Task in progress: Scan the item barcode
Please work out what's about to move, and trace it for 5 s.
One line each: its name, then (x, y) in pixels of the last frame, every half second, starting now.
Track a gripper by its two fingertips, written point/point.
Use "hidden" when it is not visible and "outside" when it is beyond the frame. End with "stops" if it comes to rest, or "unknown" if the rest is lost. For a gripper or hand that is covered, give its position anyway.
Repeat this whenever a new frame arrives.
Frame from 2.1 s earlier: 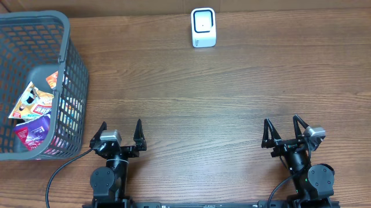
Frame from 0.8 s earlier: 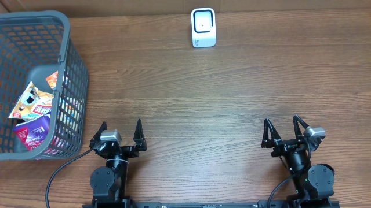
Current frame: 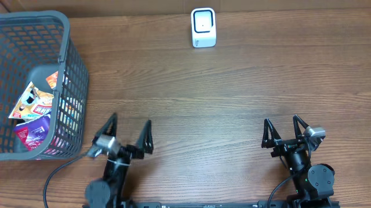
purple and pink Carefree pack: (36, 132) (36, 132) hidden (36, 132) (36, 132) (36, 132) (36, 132) (35, 129) (28, 115) (21, 101) (48, 88)
robot's left gripper: (118, 113)/(147, 120) (102, 110)/(142, 123) (85, 71)/(125, 72) outside/(7, 67) outside outside/(13, 85) (27, 128)/(47, 102) (33, 133)/(53, 109) (36, 134)/(51, 119) (39, 121)/(39, 120) outside

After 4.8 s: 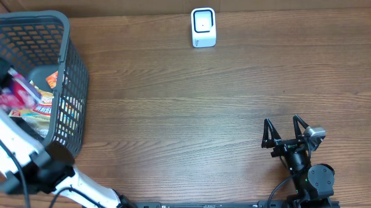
purple and pink Carefree pack: (17, 92) (94, 80) (158, 76) (175, 101) (185, 105) stops
robot's left gripper: (6, 81)/(7, 80) (48, 53)/(48, 53) (167, 80)/(167, 80) (177, 95)/(184, 96) (165, 68)/(196, 67) outside/(25, 56) (12, 102)/(33, 69) stops
robot's right gripper: (266, 120)/(293, 116) (266, 120)/(293, 116) (266, 120)/(293, 116) (266, 120)/(293, 116) (266, 120)/(293, 116) (266, 120)/(293, 116) (266, 120)/(293, 116) (270, 117)/(294, 111) (268, 116)/(296, 104) (221, 76)/(234, 67) (188, 97)/(206, 96)

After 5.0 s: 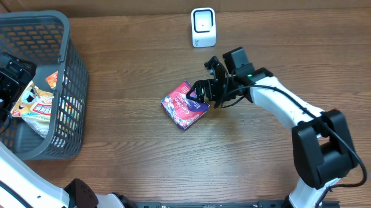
purple and pink Carefree pack: (185, 105) (185, 105) (186, 107) (190, 107) (194, 107) stops
robot's left gripper: (12, 101)/(32, 68) (12, 101)/(32, 68) (12, 101)/(32, 68) (12, 101)/(32, 68) (12, 101)/(32, 68) (16, 100)/(35, 67) (1, 97)/(22, 63) outside (5, 119)/(21, 91) (19, 108)/(39, 84) (30, 121)/(48, 99)
robot's right gripper: (188, 97)/(206, 96) (183, 101)/(203, 96) (189, 102)/(195, 101) (202, 101)/(210, 100) (223, 75)/(250, 80) (253, 64)/(278, 74) stops

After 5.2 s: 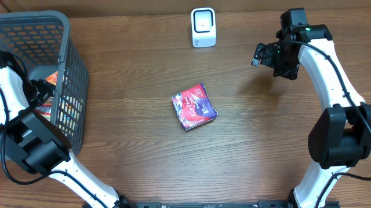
yellow snack bag: (42, 106) (43, 102) (44, 99) (45, 99) (44, 99) (43, 98) (31, 74) (60, 68) (119, 82) (151, 99) (143, 103)
small orange packet: (56, 80) (57, 78) (57, 77) (57, 77) (57, 76) (56, 73) stops
robot's left gripper: (34, 120)/(52, 98) (46, 109)/(47, 109) (17, 77)/(17, 77) (8, 95)/(26, 72) (36, 114)/(55, 93) (49, 105)/(49, 105) (27, 80)/(27, 80) (78, 32)/(78, 32) (139, 64)/(139, 64) (147, 87)/(158, 86) (84, 44)/(118, 32)

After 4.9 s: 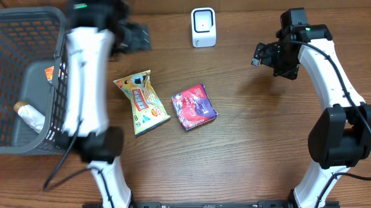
white tube with gold cap: (38, 122) (38, 122) (38, 122) hidden hidden hidden hidden hidden (41, 123) (57, 103) (83, 47)
robot's left gripper: (107, 50)/(138, 41) outside outside/(6, 93) (21, 120)/(42, 97) (25, 126)/(44, 105) (39, 128)/(54, 111) (24, 120)/(41, 102) (25, 141)/(41, 123) (39, 129)/(45, 122) (33, 110)/(33, 110) (56, 41)/(56, 41)

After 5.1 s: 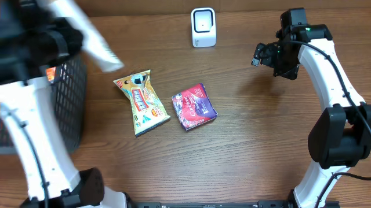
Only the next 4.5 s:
white tube with gold cap: (88, 36) (198, 83) (225, 107) (226, 109) stops
grey plastic basket: (38, 81) (38, 81) (38, 81) (38, 81) (38, 81) (37, 79) (34, 70) stops
small orange packet: (56, 73) (56, 73) (56, 73) (56, 73) (56, 73) (55, 71) (52, 64) stops
robot's left gripper: (91, 38)/(91, 38) (194, 82)/(194, 82) (213, 99)/(223, 100) (181, 51)/(202, 48) outside/(19, 27) (8, 84)/(26, 58) (23, 87)/(40, 64) (7, 70)/(26, 45) (24, 87)/(25, 86) (33, 110)/(33, 110)

